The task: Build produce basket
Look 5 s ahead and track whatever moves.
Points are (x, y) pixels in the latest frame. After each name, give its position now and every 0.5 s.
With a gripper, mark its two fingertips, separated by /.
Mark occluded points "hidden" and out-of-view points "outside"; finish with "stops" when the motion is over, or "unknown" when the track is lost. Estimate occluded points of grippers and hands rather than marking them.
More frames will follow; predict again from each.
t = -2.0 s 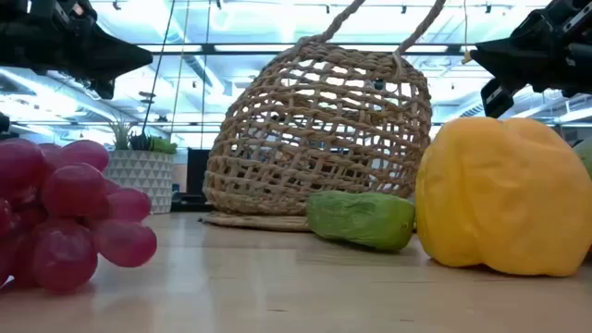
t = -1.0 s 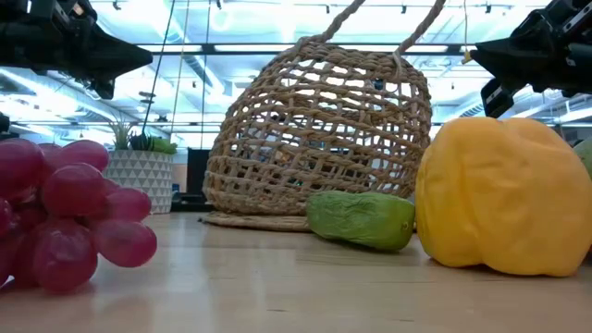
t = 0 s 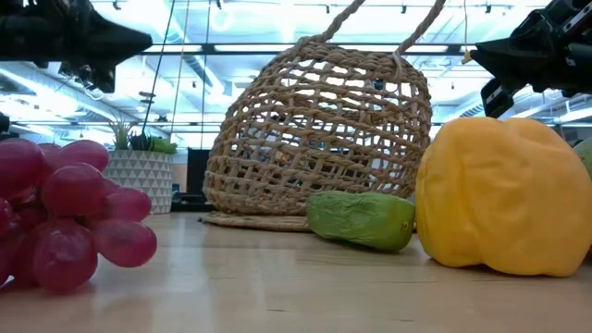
green cucumber: (361, 220) (361, 220) (361, 220) (361, 220) (361, 220) (361, 220) (361, 220) (357, 219) (350, 217) (308, 191) hidden
robot's left gripper: (151, 41)/(150, 37) (138, 32)/(135, 28) (121, 12)/(114, 5) (210, 48)/(203, 40) (307, 97)/(300, 95) (352, 131)/(329, 138) (374, 146)/(349, 159) (367, 191)/(329, 208) (355, 218)/(319, 234) (297, 157)/(272, 159) outside

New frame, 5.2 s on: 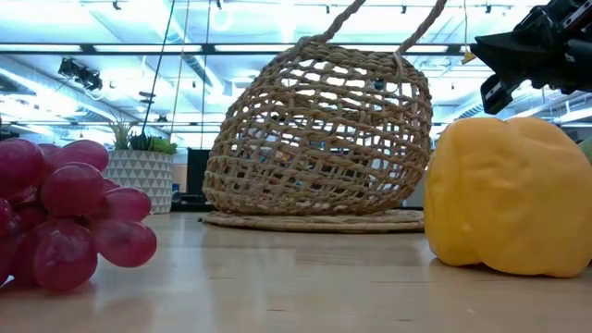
green cucumber: hidden hidden hidden hidden hidden hidden hidden hidden (319, 13) (333, 33) (350, 60)
robot's left gripper: outside outside outside outside outside outside outside outside (318, 14)/outside (337, 31)/(346, 21) (353, 60)/(354, 70)

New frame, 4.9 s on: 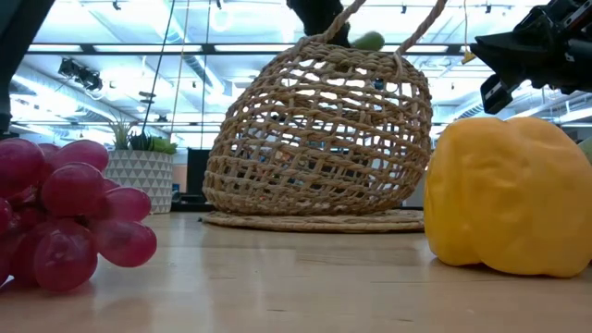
green cucumber: (352, 55) (348, 80) (353, 97) (361, 111) (357, 149) (342, 174) (331, 189) stops
robot's left gripper: (348, 54)/(351, 62) (359, 77)/(350, 90) (354, 93)/(342, 105) (368, 114)/(356, 125) (365, 139)/(354, 150) (363, 141)/(346, 157) (363, 133)/(347, 152) (365, 44)/(359, 65) outside outside outside

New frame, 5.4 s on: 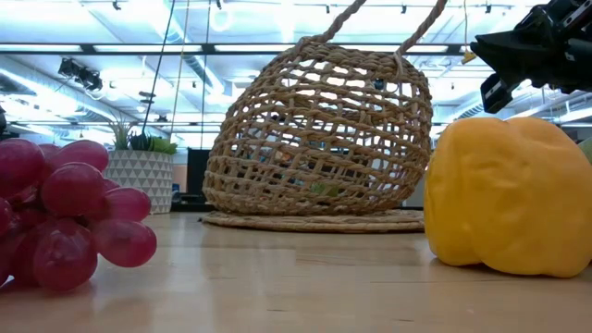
robot's left gripper: outside outside outside outside (166, 28)/(163, 14) (168, 66)/(165, 54) (165, 116)/(164, 106) stops
robot's right gripper: (474, 42)/(470, 47) (474, 42)/(470, 47) (474, 42)/(470, 47) (474, 42)/(470, 47) (474, 42)/(470, 47) (474, 42)/(470, 47) (474, 42)/(470, 47) (474, 40)/(470, 46) (479, 1)/(475, 8) outside outside

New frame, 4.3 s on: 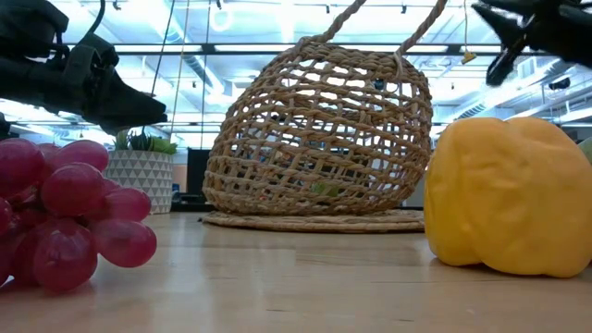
yellow bell pepper: (510, 198) (510, 198) (510, 198) (510, 198) (510, 198) (510, 198) (510, 198) (508, 198) (500, 197) (503, 197) (472, 145)
robot's right gripper: outside/(472, 5) outside outside outside outside outside/(588, 55) outside/(468, 20) outside/(412, 118) outside/(417, 166) (578, 240)/(421, 228) (559, 215)/(429, 209)

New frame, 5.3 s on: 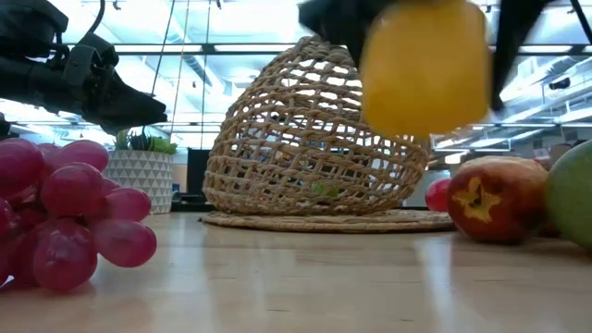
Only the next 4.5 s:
robot's right gripper: (494, 100)/(385, 114) outside outside outside outside outside outside outside outside outside

